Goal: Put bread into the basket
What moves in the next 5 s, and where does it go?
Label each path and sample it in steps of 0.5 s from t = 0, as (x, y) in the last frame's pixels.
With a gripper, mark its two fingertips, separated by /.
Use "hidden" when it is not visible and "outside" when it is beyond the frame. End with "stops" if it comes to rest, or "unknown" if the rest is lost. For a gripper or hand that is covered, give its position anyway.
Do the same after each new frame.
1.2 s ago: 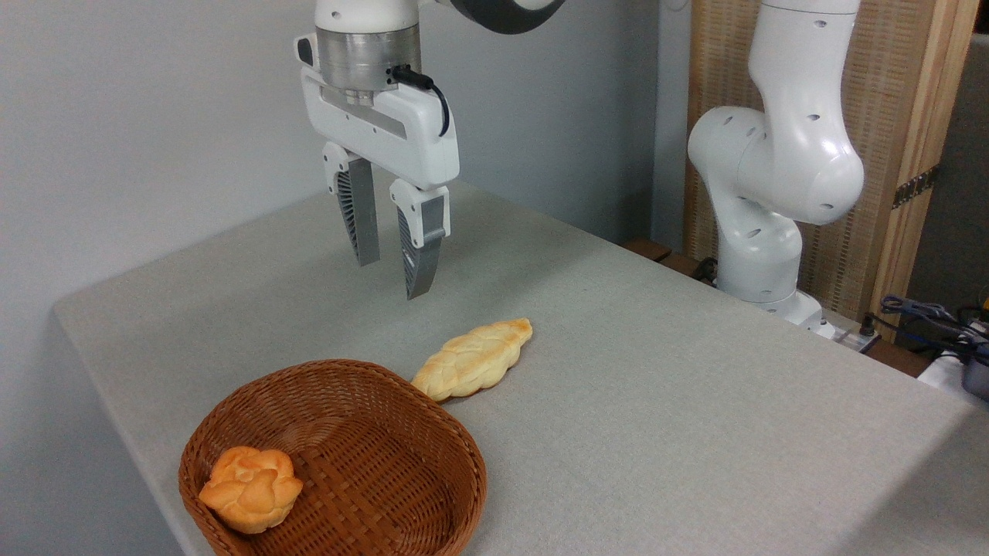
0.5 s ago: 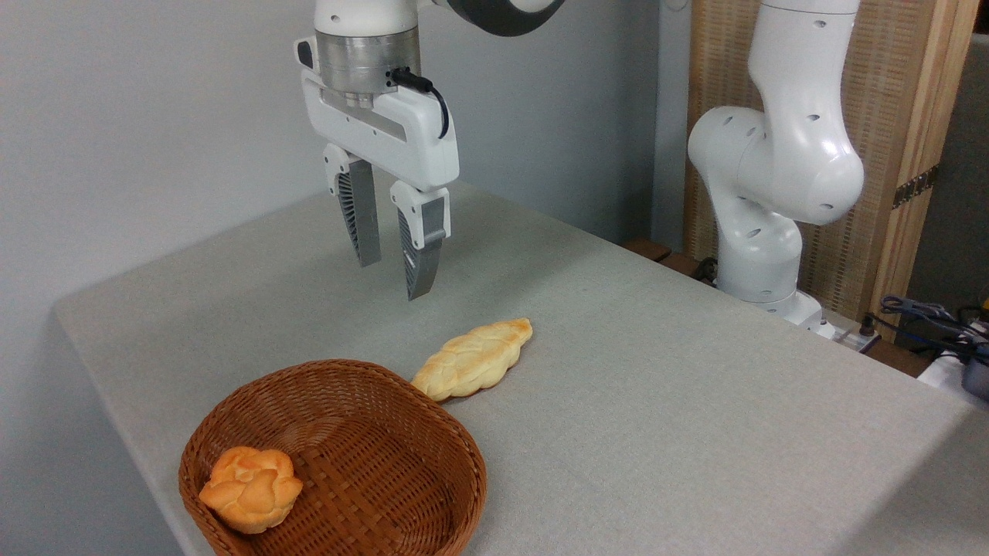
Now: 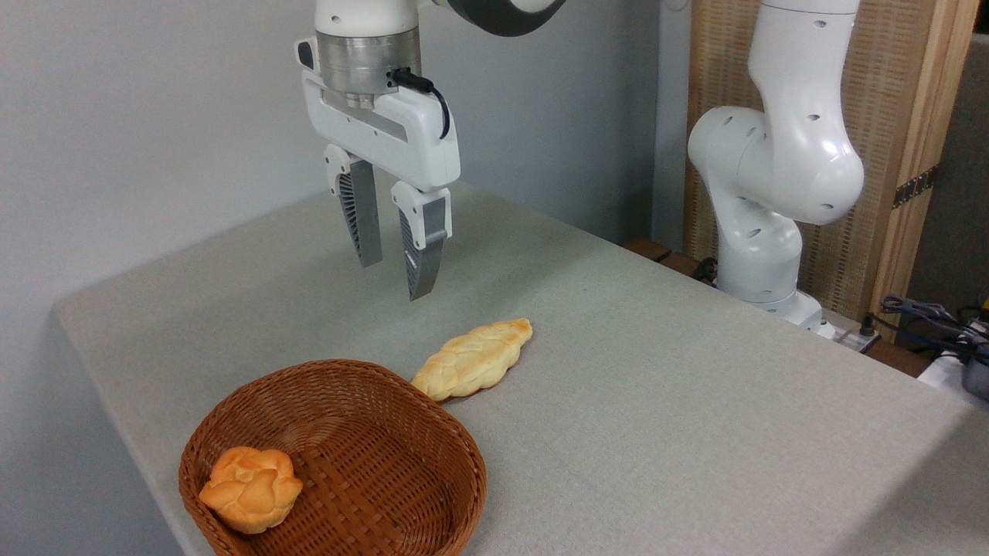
long braided bread: (471, 360) (471, 360) (471, 360) (471, 360) (471, 360) (471, 360) (471, 362) (471, 363) (471, 362) (471, 361) (468, 339)
robot gripper: (371, 266)/(417, 298) (381, 261)/(426, 293) (392, 260)/(437, 292) (408, 266)/(453, 295) (428, 310)/(471, 341) (439, 334)/(481, 368) (452, 341)/(491, 375) (457, 346)/(496, 380) (461, 345)/(497, 379) (466, 348)/(494, 375) (463, 326)/(489, 349)

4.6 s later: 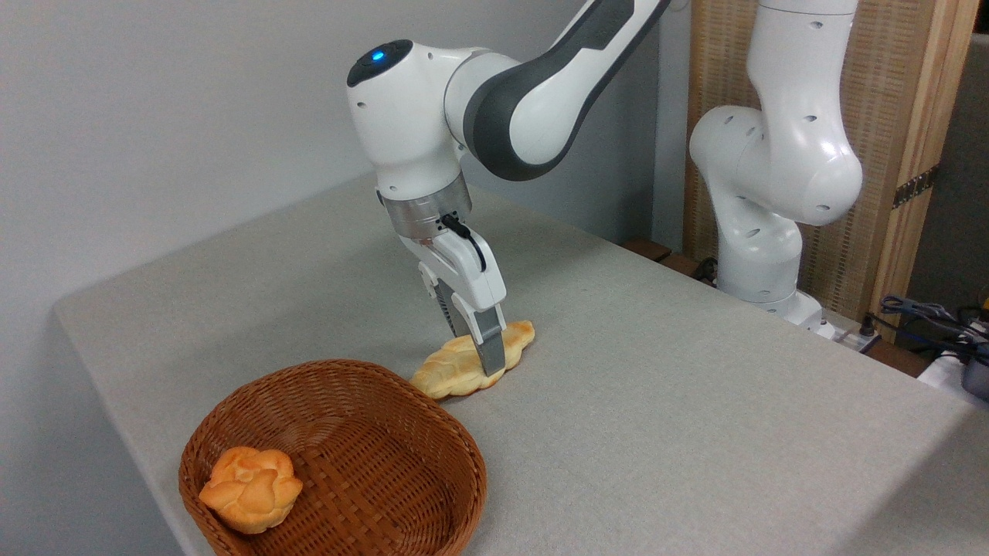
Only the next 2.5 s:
long braided bread: (471, 361) (467, 334) (380, 332) (319, 358) (329, 432) (365, 480)
robot gripper: (467, 349)/(493, 374) (462, 320)/(488, 343) (381, 320)/(406, 345) (323, 346)/(351, 375) (304, 380)/(342, 420) (297, 374)/(342, 422)

